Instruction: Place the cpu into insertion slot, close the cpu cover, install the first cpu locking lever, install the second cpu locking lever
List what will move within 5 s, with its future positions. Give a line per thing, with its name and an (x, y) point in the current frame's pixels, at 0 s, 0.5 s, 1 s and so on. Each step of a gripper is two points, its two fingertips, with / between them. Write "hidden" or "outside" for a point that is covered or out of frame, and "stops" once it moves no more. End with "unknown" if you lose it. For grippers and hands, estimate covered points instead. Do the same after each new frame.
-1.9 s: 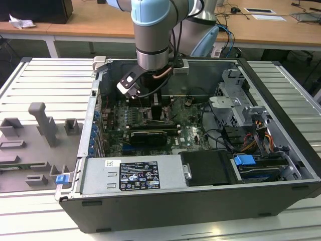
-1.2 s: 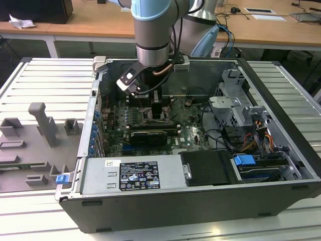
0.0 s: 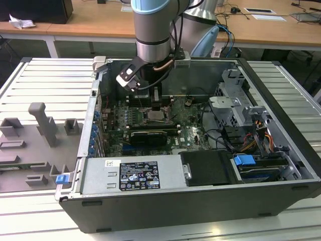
gripper: (156, 112)/(156, 112) (156, 111)/(156, 111) (156, 110)/(156, 110) (159, 110)/(159, 110) (160, 107)/(160, 107) (162, 105)/(162, 105) (163, 101)/(163, 101) (170, 101)/(170, 101) (175, 101)/(175, 101) stops

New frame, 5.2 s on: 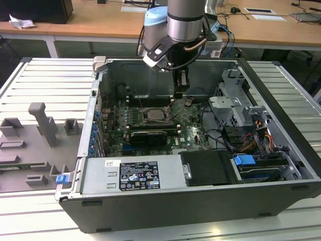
gripper: (178, 100)/(178, 100) (182, 100)/(182, 100) (186, 100)/(186, 100) (189, 100)/(189, 100) (189, 102)/(189, 102) (189, 104)/(189, 104) (188, 106)/(188, 106) (186, 106)/(186, 106) (185, 106)/(185, 106) (182, 106)/(182, 106) (180, 106)/(180, 106)

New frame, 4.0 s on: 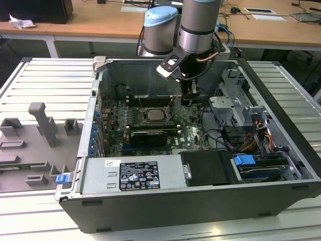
metal CPU socket cover: (174, 107) (172, 107) (171, 107) (170, 107) (167, 107) (162, 111) (156, 115) stops
gripper: (185, 106)/(185, 106) (182, 106)/(182, 106) (180, 106)/(180, 106) (178, 106)/(178, 106) (176, 106)/(175, 106) (173, 106)/(173, 106) (170, 107)/(170, 106) (167, 107)/(167, 107) (162, 107)/(162, 107) (160, 107)/(160, 107) (159, 108)/(159, 107)

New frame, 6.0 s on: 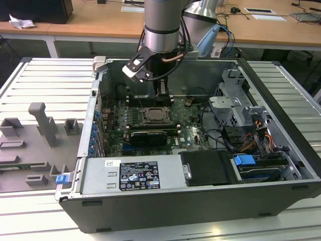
gripper: (159, 107)/(159, 107) (159, 107)/(159, 106) (159, 106)/(159, 106) (159, 106)/(159, 106) (159, 106)/(159, 105) (159, 105)/(159, 105) (159, 105)/(159, 105) (159, 104)/(159, 104) (159, 101)/(159, 101) (160, 99)/(160, 99) (160, 98)/(160, 98)

